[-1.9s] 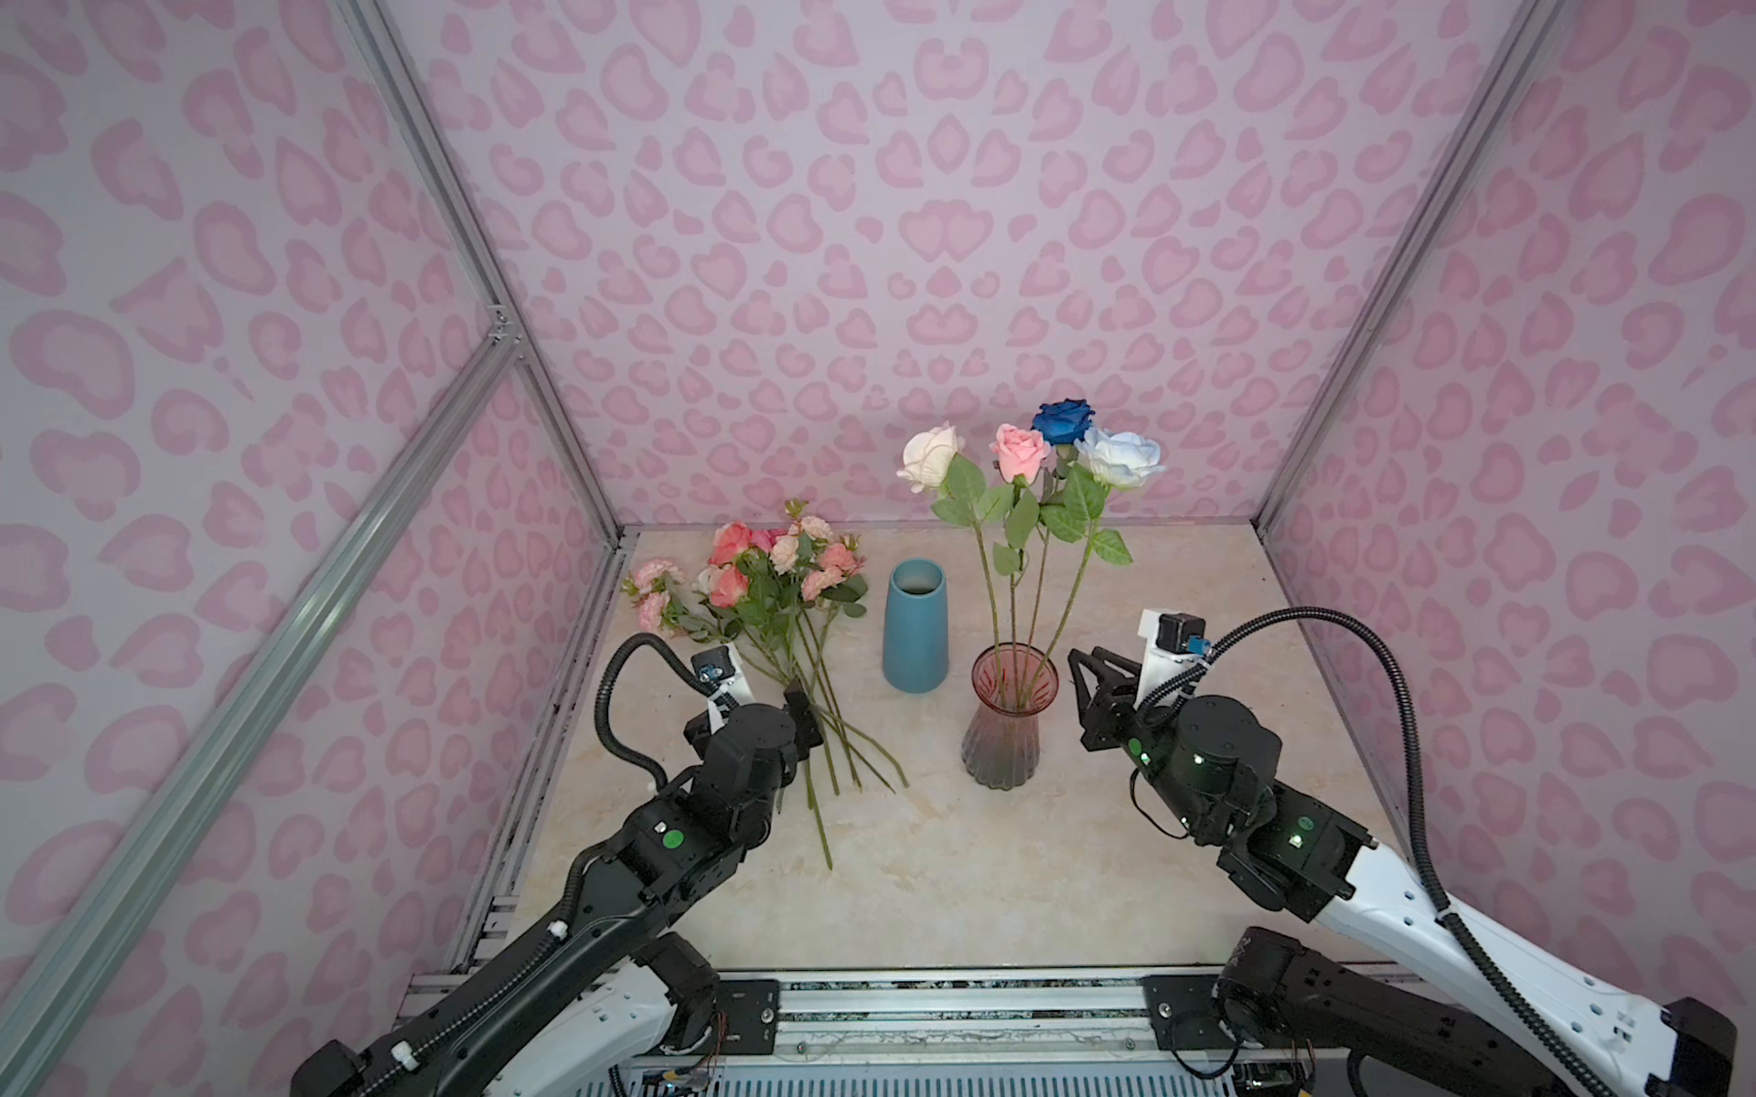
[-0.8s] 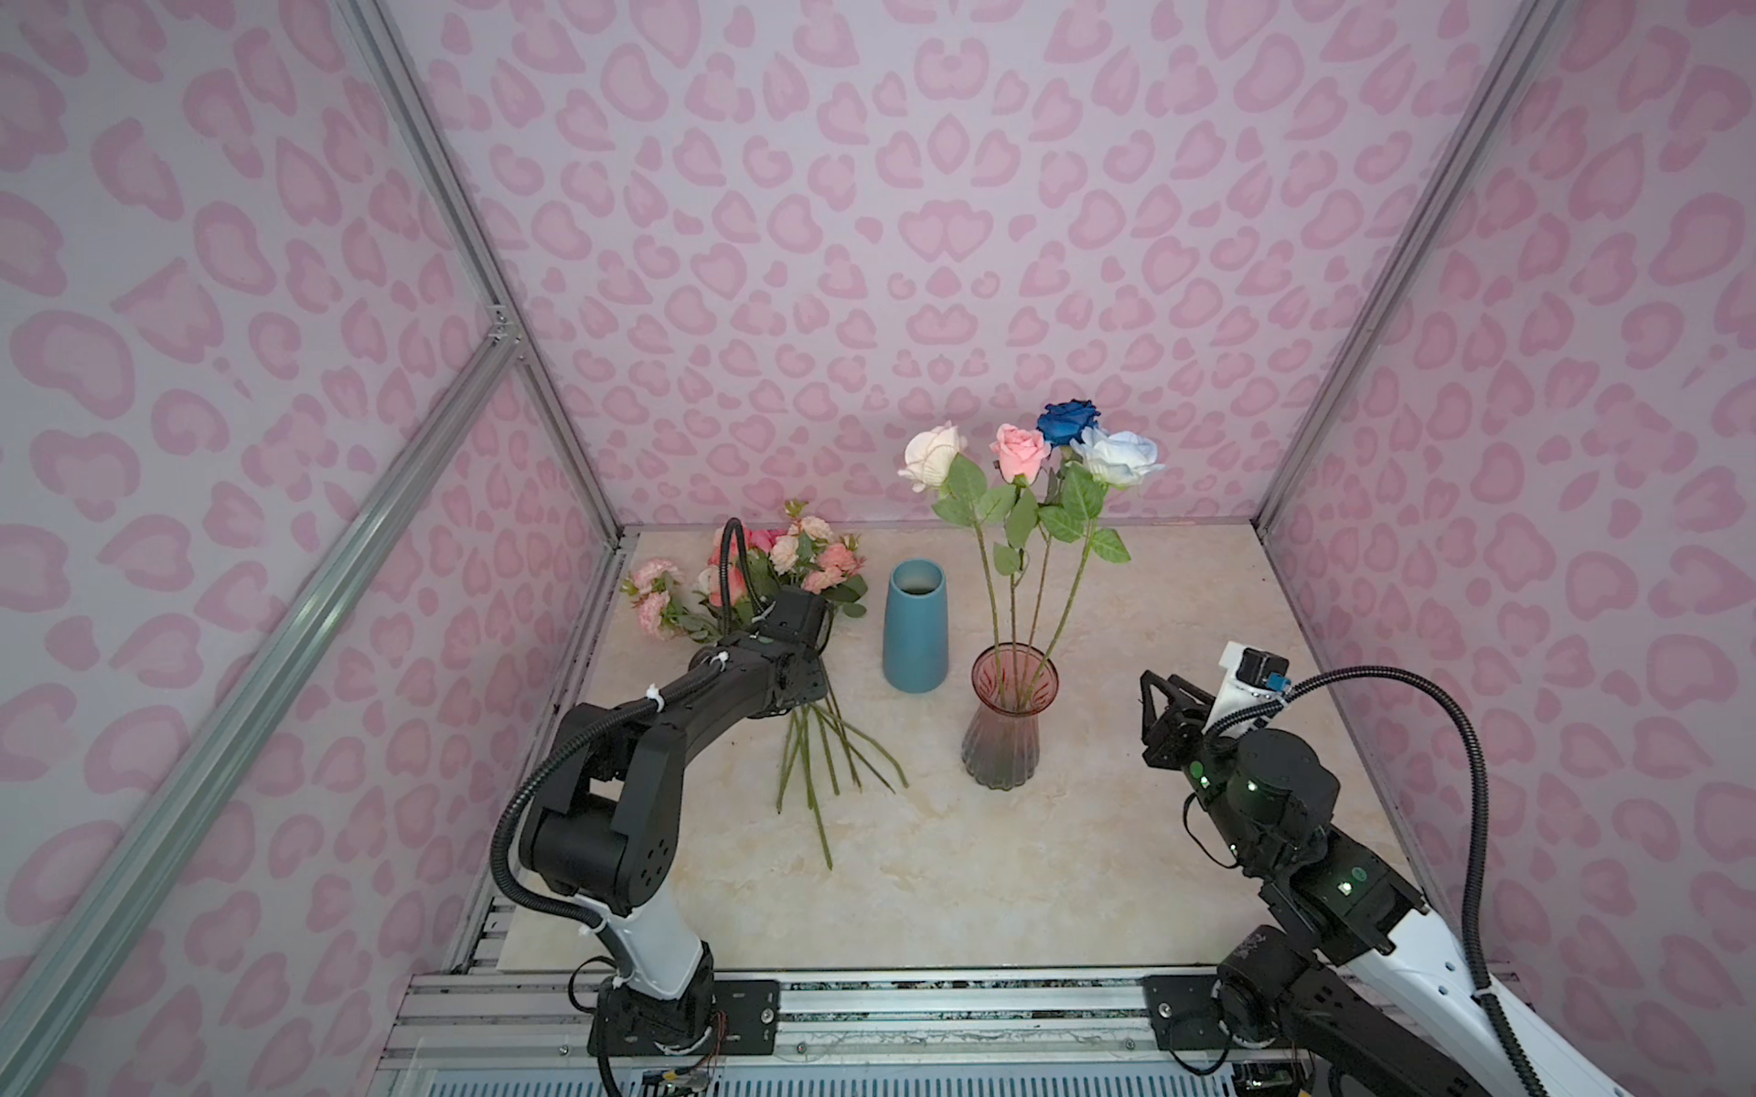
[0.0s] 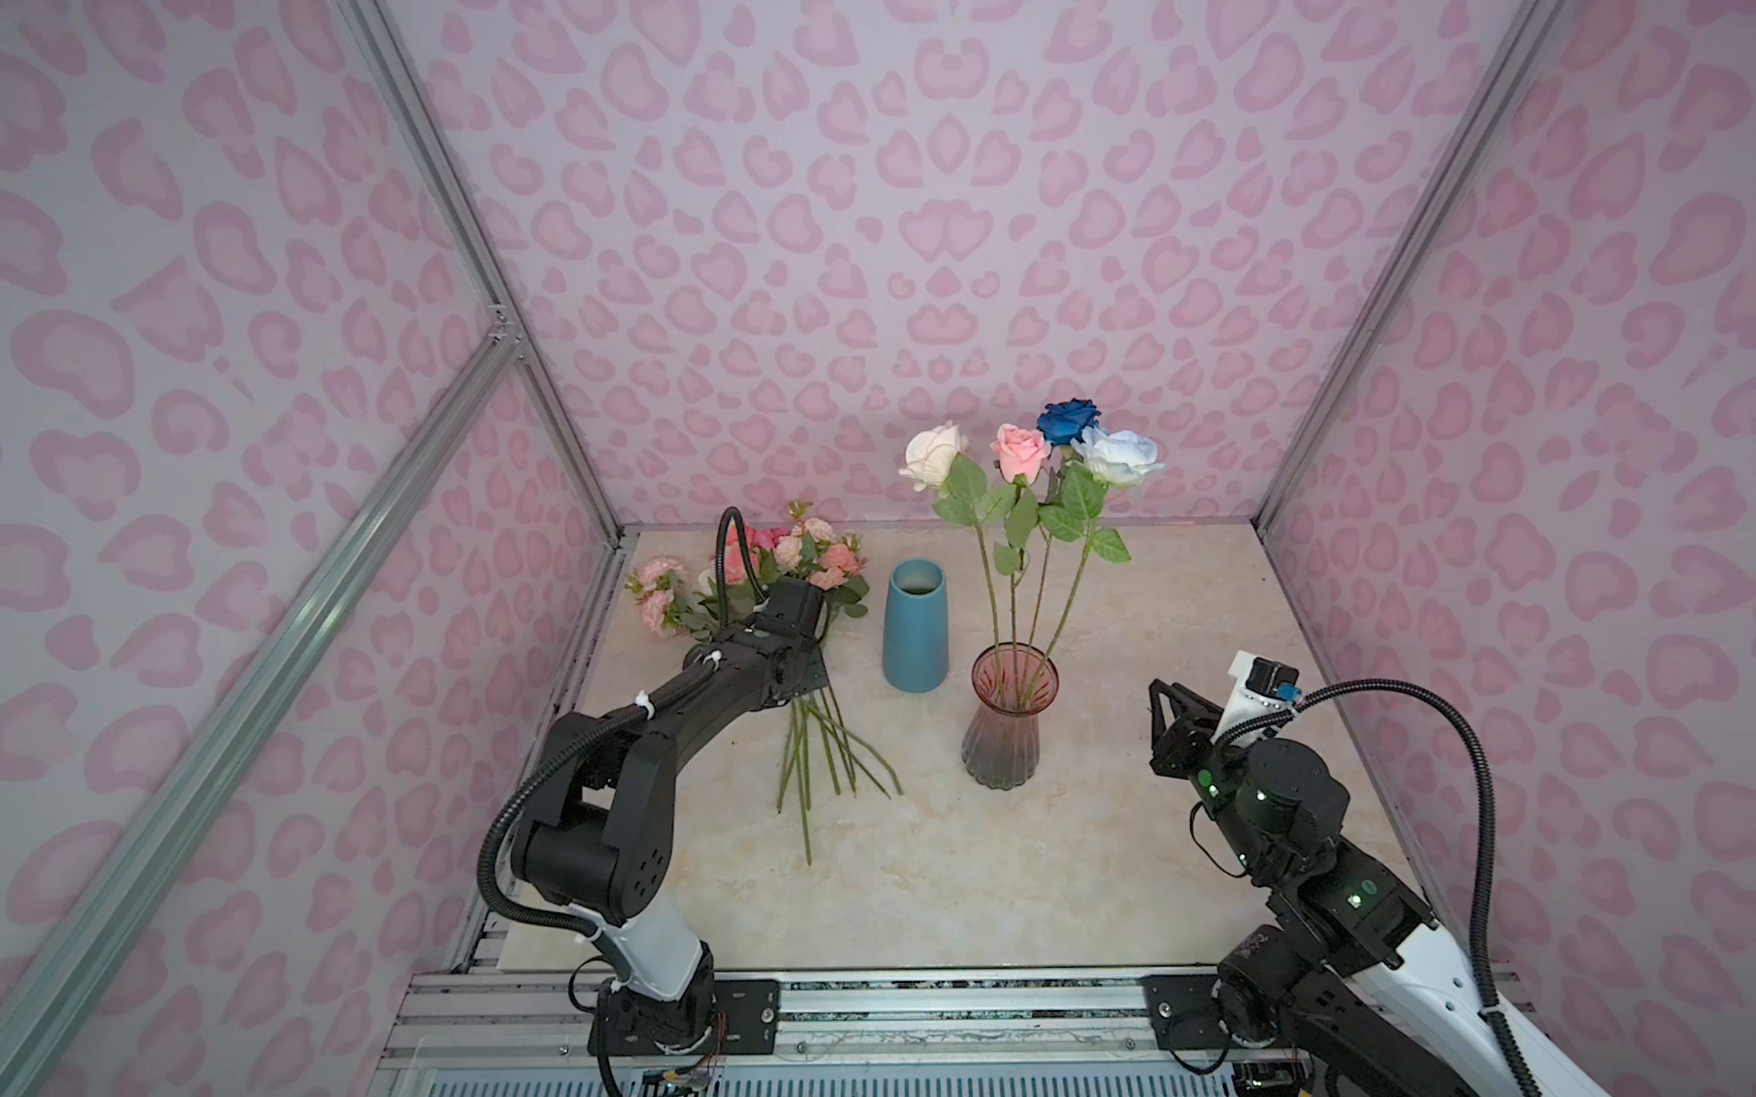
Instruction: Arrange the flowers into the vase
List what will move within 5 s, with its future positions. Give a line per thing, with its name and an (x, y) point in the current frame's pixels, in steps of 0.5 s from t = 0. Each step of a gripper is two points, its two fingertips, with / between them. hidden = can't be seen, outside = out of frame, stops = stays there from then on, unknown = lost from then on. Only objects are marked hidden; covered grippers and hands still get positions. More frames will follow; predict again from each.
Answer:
coral rose: (768, 683) (761, 609) (776, 529) (842, 474) (920, 476) (948, 485) (955, 494) (1037, 455) (1106, 392) (1032, 504) (975, 569)
robot's left gripper: (789, 676)/(792, 675) (767, 628)/(770, 627) (808, 604)/(811, 605) (869, 574)/(873, 576) (942, 579)/(945, 581) (962, 582)/(964, 584) (964, 583)/(968, 585) (874, 593)/(925, 620) (778, 661)/(832, 673) (777, 677)/(831, 687) (789, 679)/(846, 685)
robot's right gripper: (1152, 683)/(1169, 687) (1132, 678)/(1153, 681) (1089, 671)/(1113, 669) (1036, 662)/(1059, 651) (956, 657)/(976, 640) (946, 641)/(961, 630) (943, 630)/(943, 629) (987, 601)/(989, 600) (1060, 538)/(1062, 537) (1023, 629)/(1035, 623) (1031, 638)/(1048, 632)

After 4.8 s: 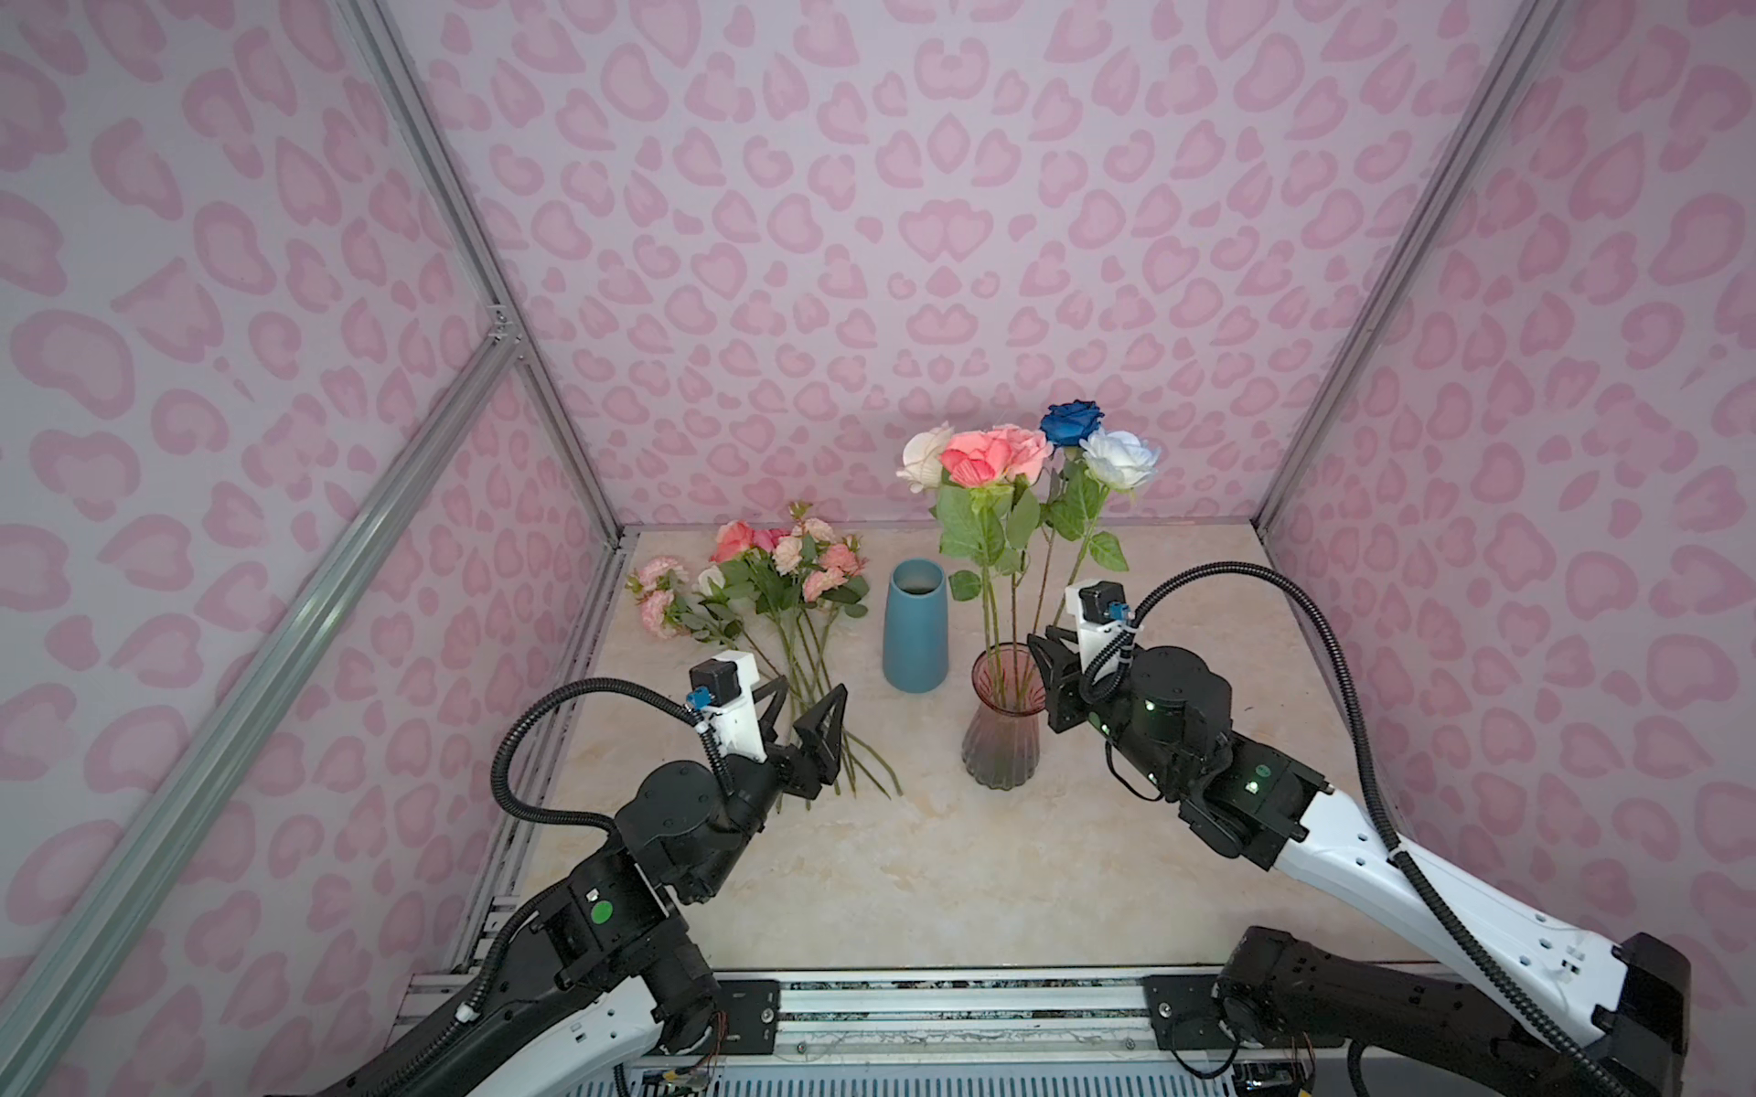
pale pink peony stem: (746, 661) (746, 661) (746, 661) (748, 661) (755, 661) (752, 655) (755, 655) (754, 647) (738, 605) (722, 562) (775, 501)
robot's left gripper: (789, 679)/(844, 688) (741, 682)/(799, 668) (737, 694)/(772, 668) (756, 681)/(774, 662) (768, 673)/(772, 668) (763, 663)/(766, 659) (761, 668)/(775, 654) (769, 667)/(771, 665) (761, 643)/(763, 641) (747, 601)/(749, 600) (780, 595)/(784, 595)
robot's right gripper: (1028, 638)/(1045, 632) (1050, 637)/(1069, 629) (1067, 658)/(1087, 652) (1082, 672)/(1102, 667) (1083, 672)/(1104, 668) (1072, 674)/(1091, 670) (1067, 671)/(1088, 667) (1072, 670)/(1093, 665) (1074, 669)/(1094, 665) (1071, 656)/(1093, 652) (1010, 665)/(1035, 653)

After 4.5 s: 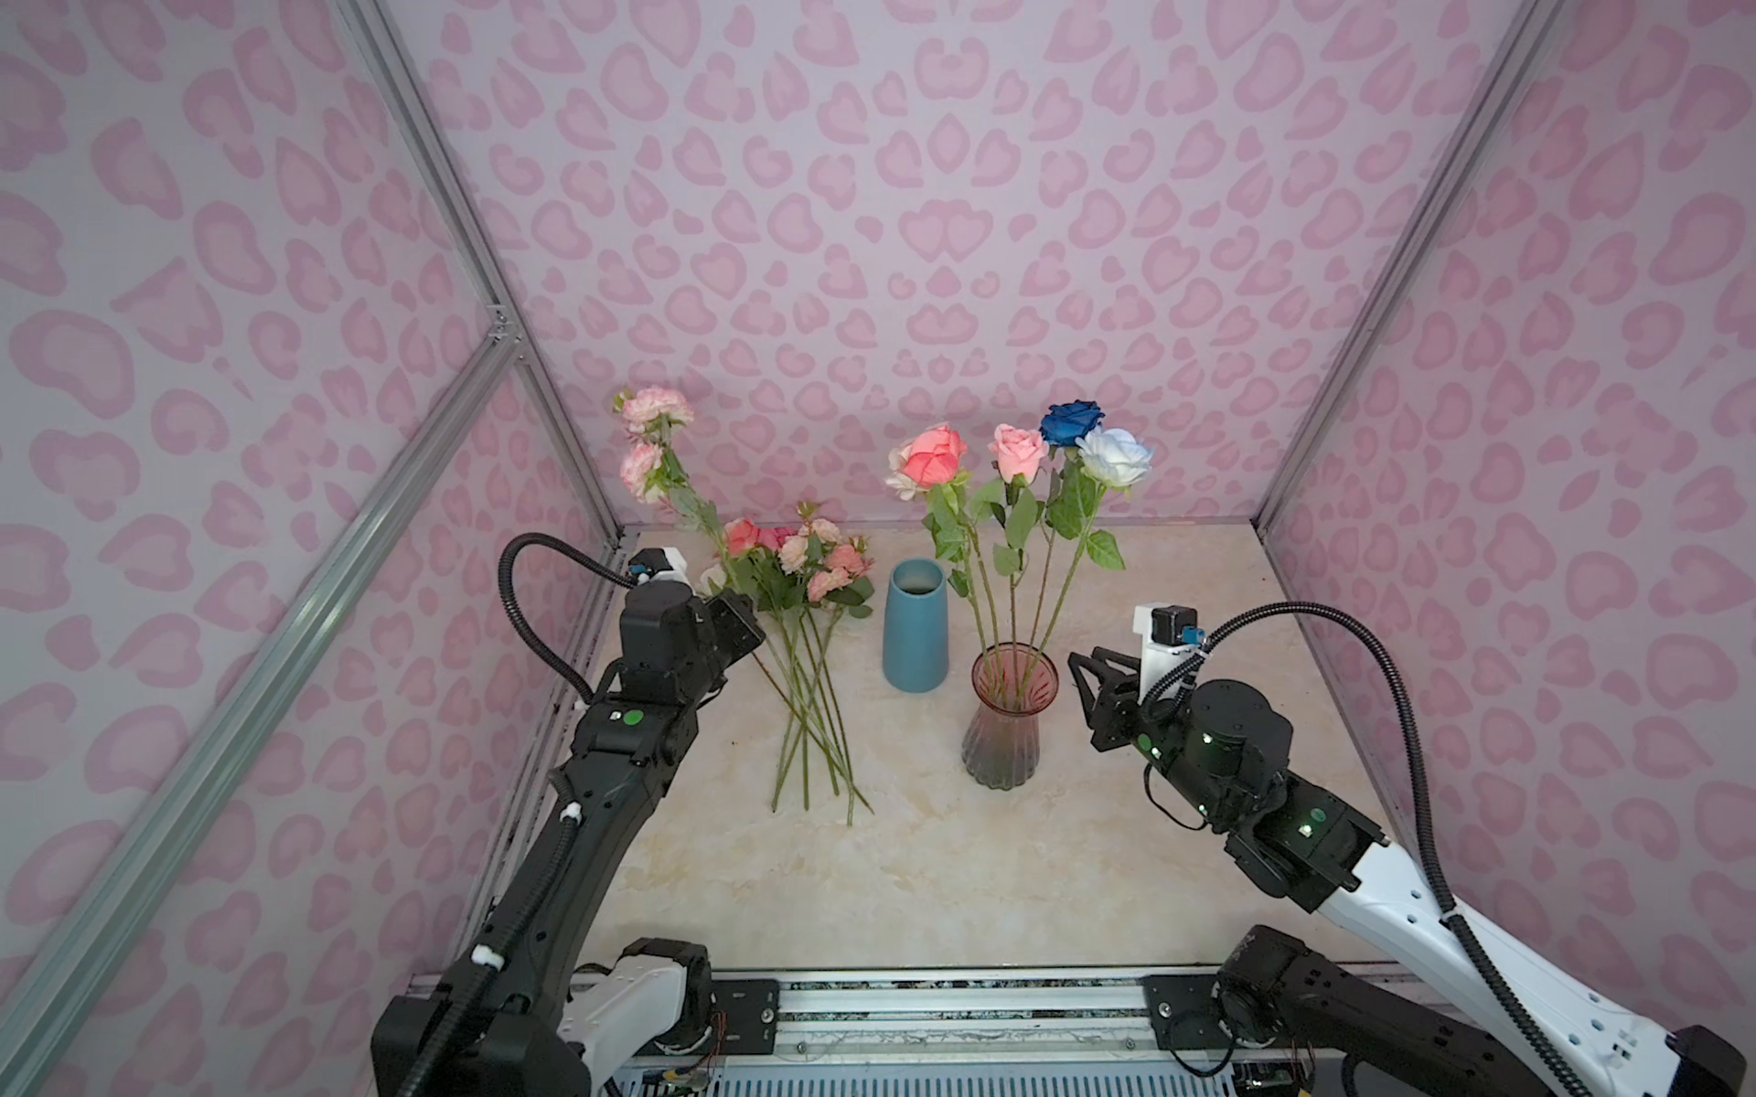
pale pink peony stem: (722, 562) (775, 501) (829, 454) (885, 462) (999, 401) (1089, 359) (1114, 389) (1043, 535) (1023, 562) (1084, 623) (1120, 674)
robot's left gripper: (747, 601)/(749, 600) (780, 595)/(784, 596) (858, 603)/(861, 604) (896, 617)/(898, 619) (782, 624)/(835, 650) (705, 687)/(761, 694) (707, 696)/(762, 701) (725, 697)/(781, 700) (744, 693)/(800, 695) (762, 689)/(820, 690) (777, 683)/(835, 683)
robot's right gripper: (1071, 656)/(1093, 652) (1010, 665)/(1034, 653) (889, 694)/(914, 667) (884, 664)/(885, 663) (931, 638)/(932, 636) (1057, 525)/(1059, 525) (1038, 570)/(1040, 569) (999, 641)/(1011, 638) (1013, 651)/(1034, 645) (1032, 649)/(1059, 642) (1051, 653)/(1079, 646)

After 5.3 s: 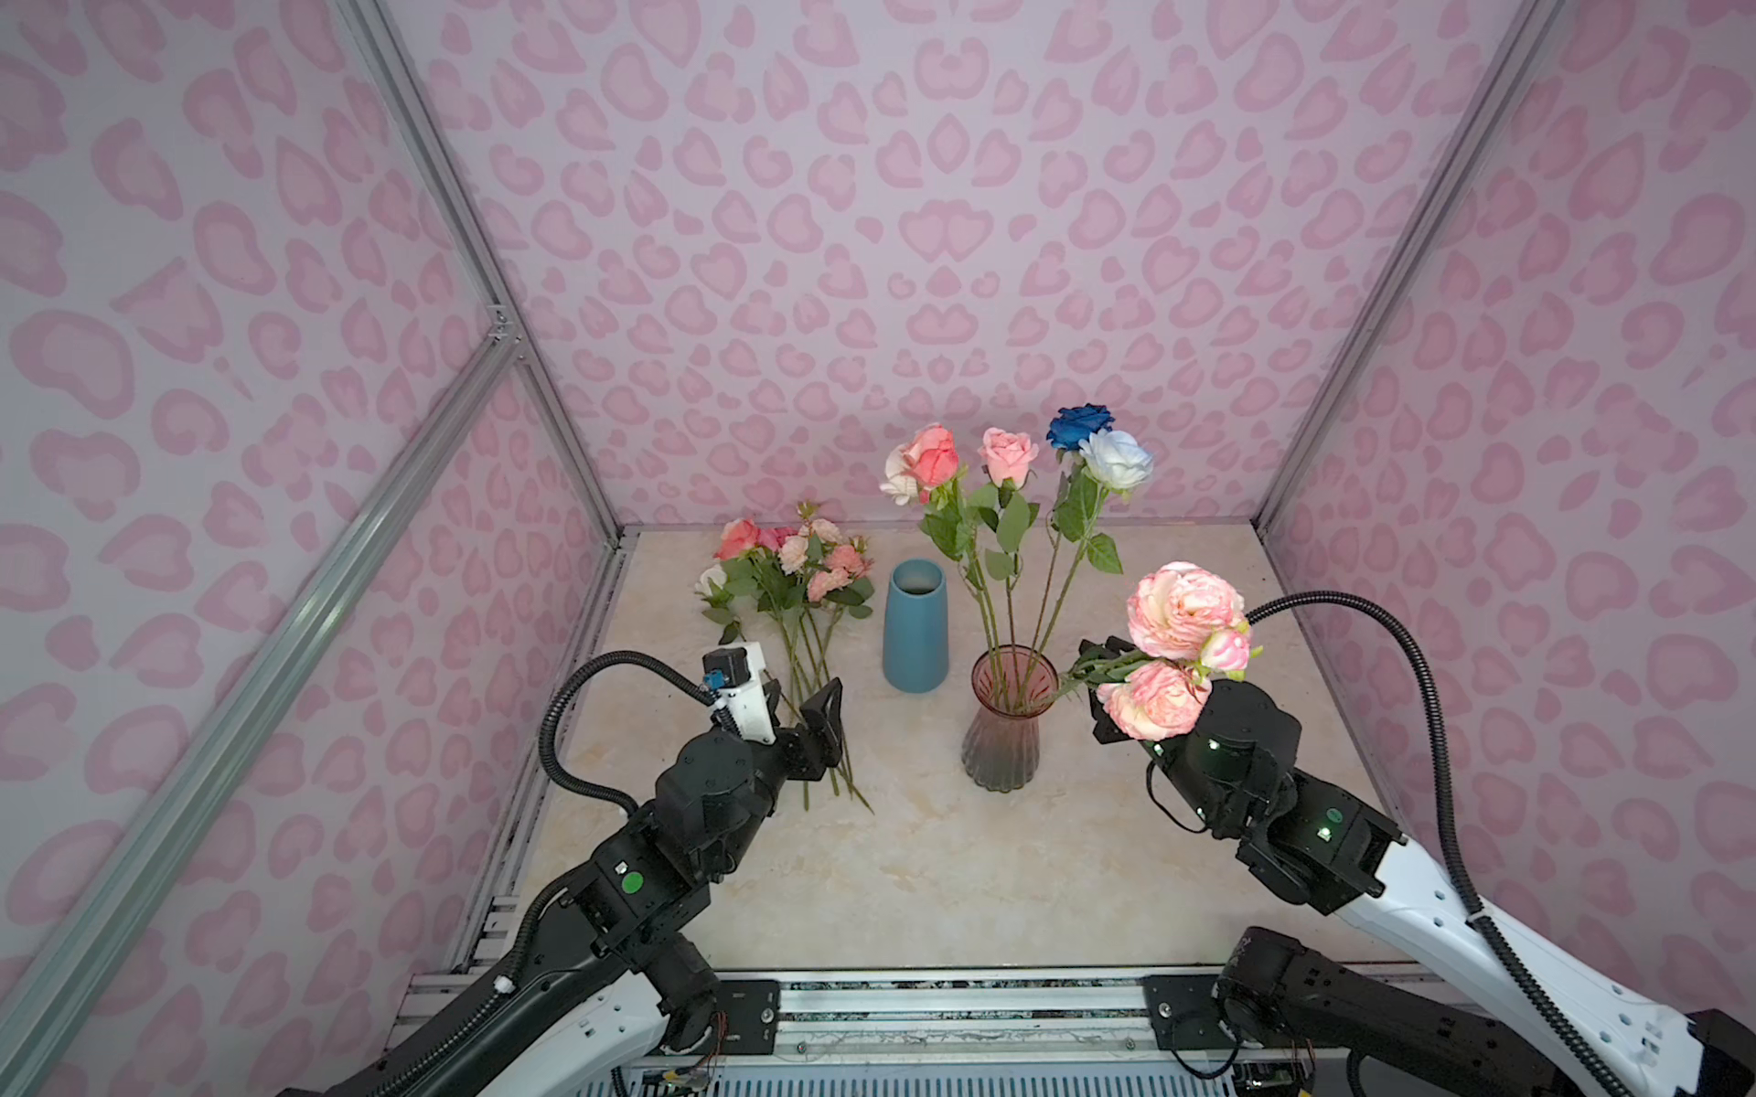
pale pink peony stem: (1139, 669) (1159, 685) (1163, 684) (1177, 683) (1180, 683) stops
white rose: (774, 677) (774, 677) (774, 677) (774, 677) (767, 666) (757, 580) (878, 493) (999, 406) (1042, 469) (1050, 529) (1037, 576)
robot's left gripper: (781, 683)/(838, 682) (775, 667)/(827, 658) (764, 677)/(802, 661) (747, 689)/(772, 673) (768, 674)/(770, 673) (745, 603)/(748, 601) (863, 550)/(866, 551) (988, 498)/(991, 500) (1039, 529)/(1042, 531) (1019, 578)/(1040, 590) (927, 605)/(967, 624)
robot's right gripper: (1081, 644)/(1105, 642) (1125, 652)/(1139, 653) (1129, 662)/(1145, 664) (1148, 682)/(1172, 687) (1144, 684)/(1166, 688) (1138, 672)/(1159, 676) stops

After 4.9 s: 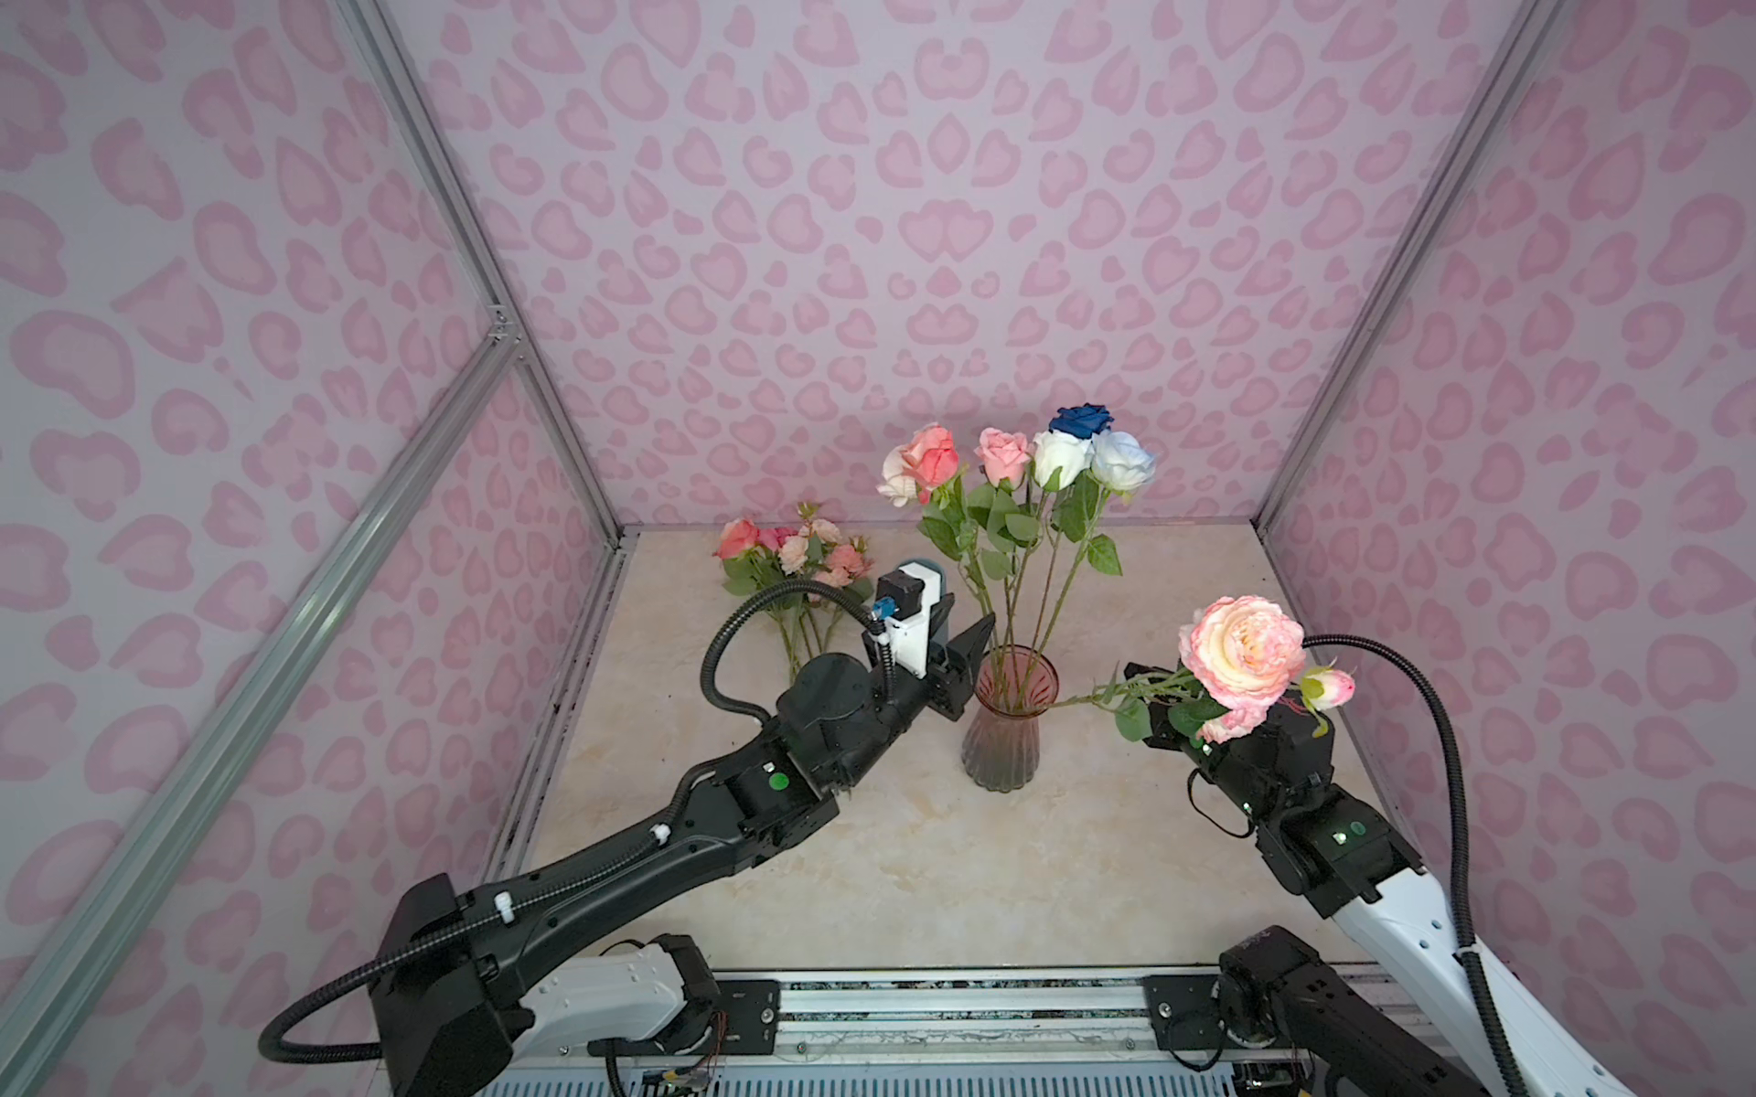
peach-pink multi-bloom flower stem: (820, 644) (820, 644) (820, 644) (820, 644) (820, 644) (820, 642) (818, 612) (813, 546) (807, 479) (872, 411) (996, 403)
robot's left gripper: (956, 597)/(994, 616) (757, 660)/(814, 652) (741, 688)/(772, 673) (798, 674)/(821, 668) (812, 664)/(827, 662) (816, 672)/(823, 671) (823, 669)/(826, 668) (819, 616)/(822, 615) (796, 587)/(799, 587) (896, 538)/(899, 540) (1023, 524)/(1026, 527)
robot's right gripper: (1127, 667)/(1148, 671) (1120, 662)/(1143, 667) (1111, 681)/(1119, 684) (1113, 692)/(1123, 695) (1114, 694)/(1124, 697) (1114, 689)/(1123, 693) (1117, 684)/(1126, 688) (1120, 680)/(1129, 684) stops

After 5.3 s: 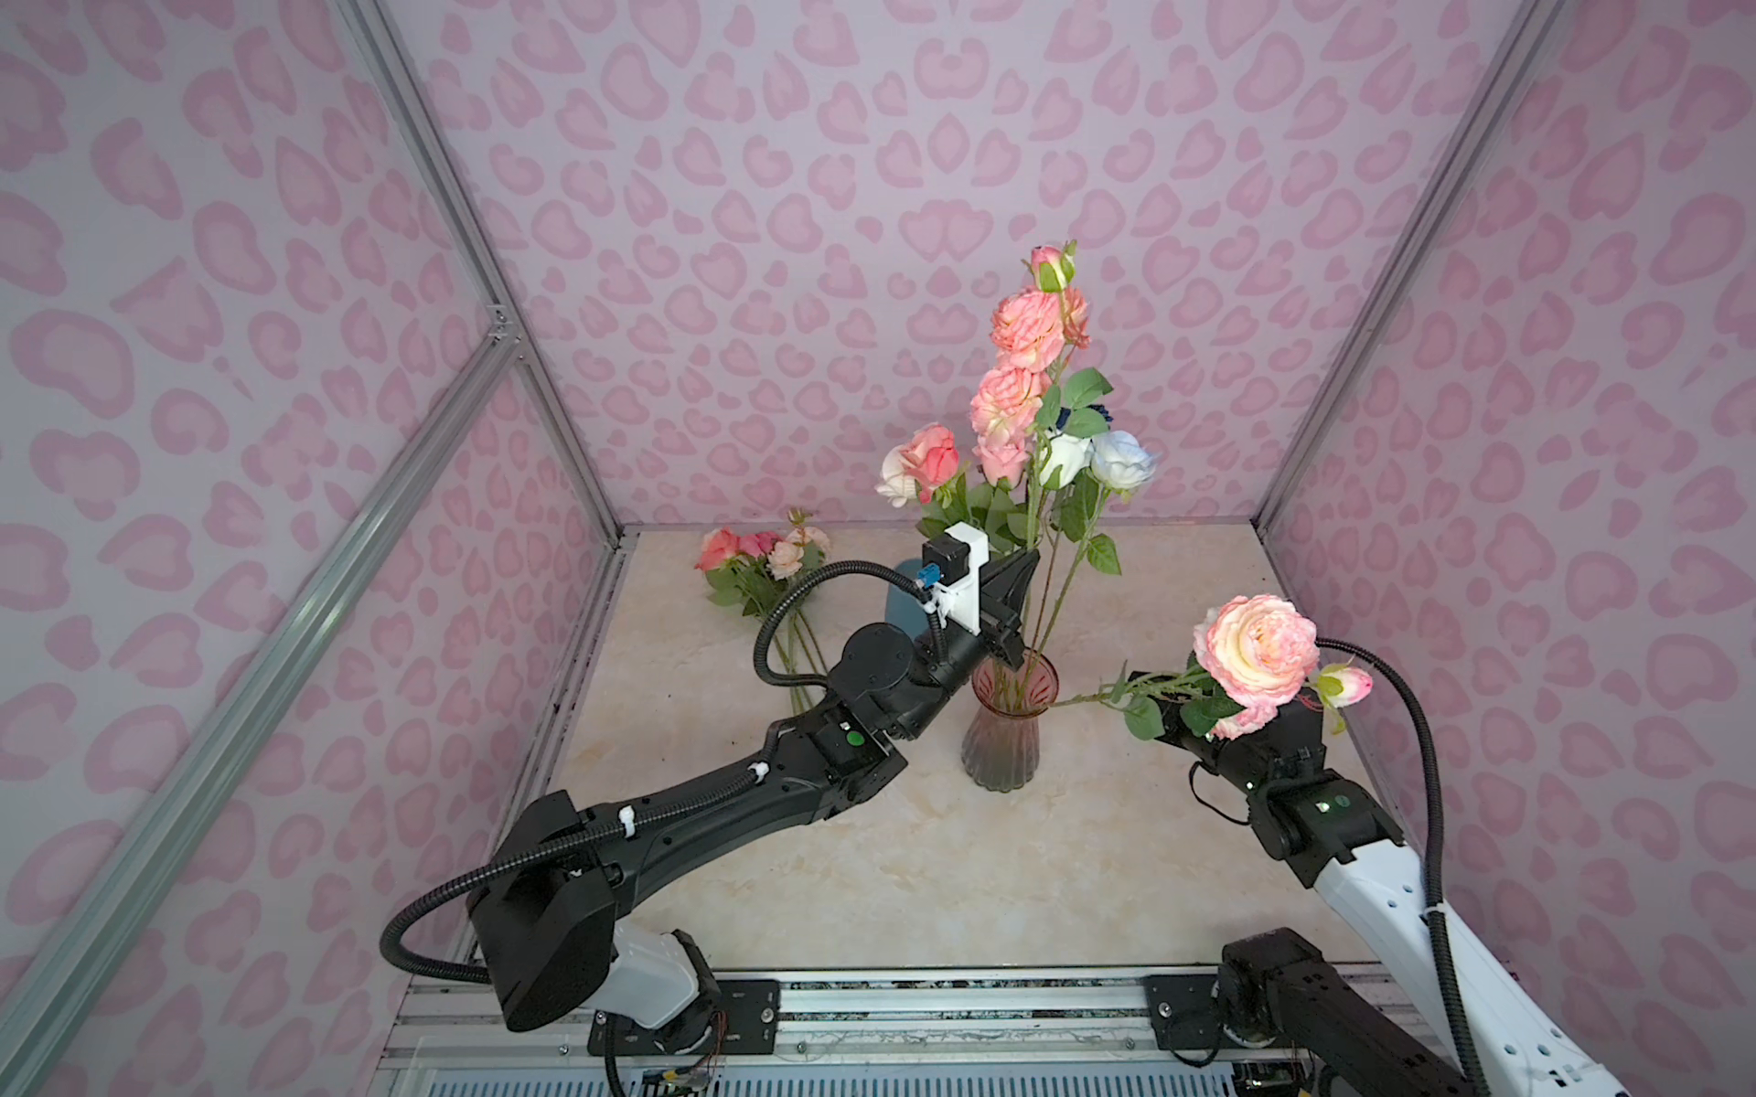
pale pink peony stem: (1204, 675) (1204, 675) (1204, 675) (1204, 675) (1204, 675) (1201, 675) (1179, 676) stops
peach-pink multi-bloom flower stem: (1029, 453) (1021, 513) (1018, 557) (1021, 601) (1021, 590) stops
robot's left gripper: (1034, 551)/(1037, 553) (1019, 593)/(1022, 595) (1025, 620)/(1036, 627) (1015, 630)/(1042, 645) (960, 627)/(1009, 655) (830, 694)/(892, 709) (731, 756)/(802, 737) (708, 776)/(773, 752) (707, 779)/(773, 755) (697, 784)/(762, 760) (691, 779)/(759, 754)
robot's right gripper: (1131, 677)/(1141, 680) (1129, 683)/(1140, 687) (1126, 684)/(1136, 688) (1126, 684)/(1136, 688) (1122, 668)/(1135, 673) (1121, 669)/(1141, 676) (1095, 671)/(1118, 678) (1042, 667)/(1064, 673) (1031, 677)/(1049, 680) stops

